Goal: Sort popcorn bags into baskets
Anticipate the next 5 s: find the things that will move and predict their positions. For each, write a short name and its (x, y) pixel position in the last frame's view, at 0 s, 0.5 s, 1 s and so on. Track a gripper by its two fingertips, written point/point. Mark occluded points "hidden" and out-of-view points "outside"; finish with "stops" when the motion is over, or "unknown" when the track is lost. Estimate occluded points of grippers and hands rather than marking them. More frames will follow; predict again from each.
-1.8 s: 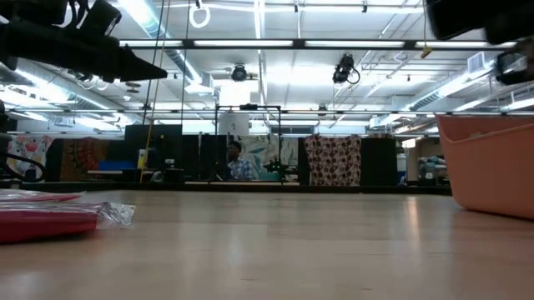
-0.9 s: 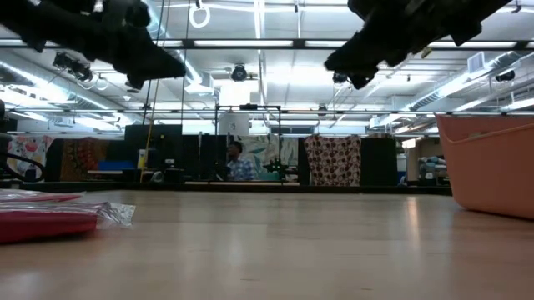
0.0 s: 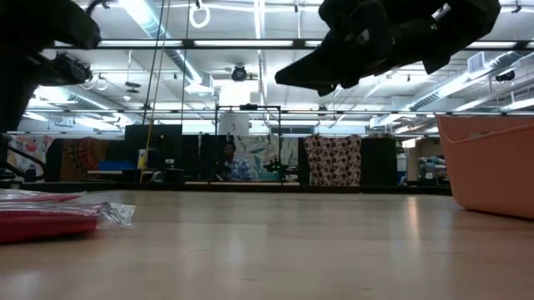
red popcorn bag: (17, 197) (17, 197) (28, 196) (73, 197) (73, 197) (73, 197) (73, 197) (68, 194) (90, 172) (95, 171) (98, 170)
robot's left gripper: (13, 126)/outside outside outside (102, 174)/(78, 180) (114, 146)/(106, 148) (145, 162)/(135, 177) (136, 189)/(124, 208) (120, 203)/(119, 204) (156, 148)/(156, 148) (159, 145)/(159, 145) (167, 140)/(167, 140)
robot's right gripper: (278, 75)/(276, 78) (278, 83)/(278, 84) (278, 81)/(277, 82) (280, 86)/(278, 87) (280, 88)/(279, 89) (281, 91)/(280, 91) (282, 91)/(280, 92) (282, 86)/(281, 87) (280, 55)/(275, 57) (207, 120)/(206, 116) (168, 144)/(170, 135)

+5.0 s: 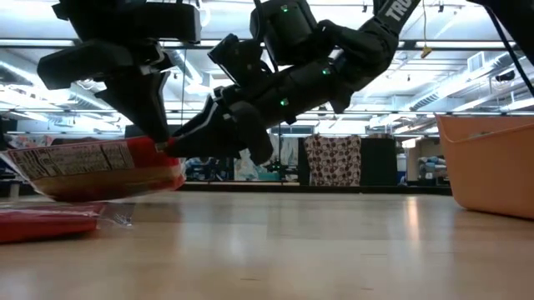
red popcorn bag: (98, 170) (109, 170) (120, 169) (157, 144) (231, 81) (291, 30) hidden (524, 9) (513, 35) (502, 61) (486, 65)
robot's left gripper: (167, 140)/(167, 140) (171, 138)/(171, 138) (170, 123)/(168, 125) (145, 96)/(138, 98) (187, 56)/(184, 56) outside outside outside (211, 1)/outside (211, 0)/outside (215, 5)/outside
robot's right gripper: (168, 144)/(170, 135) (173, 146)/(174, 142) (174, 144)/(174, 144) (210, 132)/(210, 132) (277, 29)/(277, 29) outside outside outside outside outside (515, 4)/(515, 5)

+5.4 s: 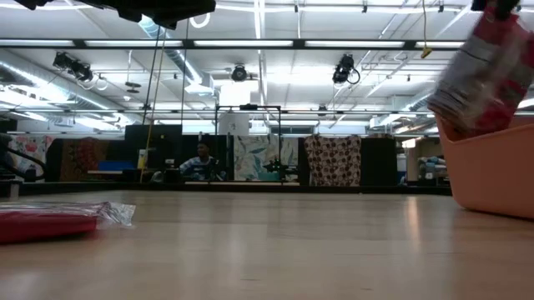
red popcorn bag: (486, 73) (515, 101) (520, 120) (530, 125) hidden hidden hidden hidden hidden hidden hidden
red popcorn bag: (40, 222) (40, 222) (40, 222) (40, 222) (40, 222) (48, 220) (127, 209) (225, 201) (239, 200) (248, 194) (257, 165)
robot's left gripper: (215, 6)/outside (214, 11)/(207, 5) (212, 18)/(205, 14) (215, 7)/(208, 6) (216, 14)/(208, 6) (30, 126)/outside (148, 193)/(141, 195) (203, 156)/(201, 159) (205, 191)/(200, 207) (199, 201)/(198, 202) (211, 147)/(211, 147)
robot's right gripper: (504, 15)/(504, 16) outside outside outside (416, 1)/(408, 22) (339, 32)/(335, 37) (318, 40)/(314, 48) (322, 54)/(319, 61) (334, 77)/(331, 83) (326, 88)/(322, 92) (302, 76)/(297, 80)

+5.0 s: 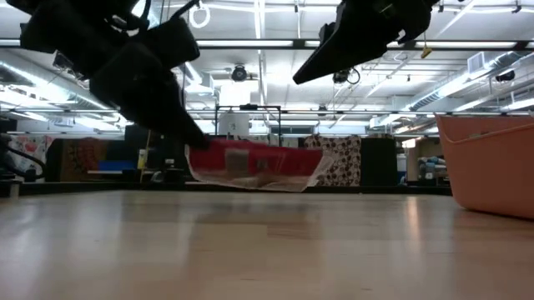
red popcorn bag: (257, 165) (280, 121) (309, 86) (346, 67) (464, 45) (499, 60) (491, 80) (516, 111) (513, 127) stops
robot's left gripper: (211, 147)/(211, 147) (240, 86)/(240, 85) (245, 71)/(244, 69) (231, 48)/(226, 31) (227, 40)/(224, 34) (234, 44)/(231, 40) (237, 51)/(234, 48) (235, 56)/(232, 53) (233, 59)/(230, 55) (228, 60)/(224, 57) (210, 41)/(204, 32)
robot's right gripper: (302, 76)/(297, 80) (304, 79)/(296, 79) (306, 85)/(305, 85) (353, 41)/(351, 42) (464, 14)/(463, 16) outside/(519, 2) (503, 42)/(501, 44) outside outside outside (492, 26)/(483, 49)

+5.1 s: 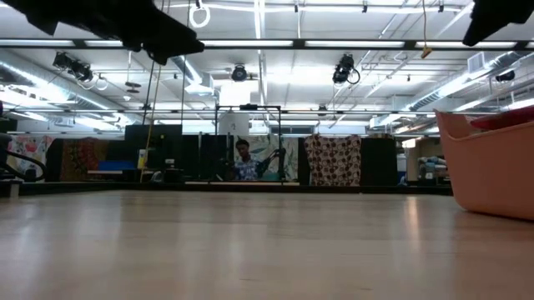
robot's left gripper: (205, 46)/(199, 38) (184, 49)/(180, 38) (168, 59)/(165, 49) (160, 64)/(158, 53) (151, 72)/(150, 63) (144, 67)/(134, 59) (142, 70)/(133, 56) stops
robot's right gripper: (479, 19)/(471, 44) (415, 26)/(407, 51) (399, 59)/(391, 77) (408, 50)/(400, 66) (411, 41)/(403, 54) (407, 44)/(402, 58) stops

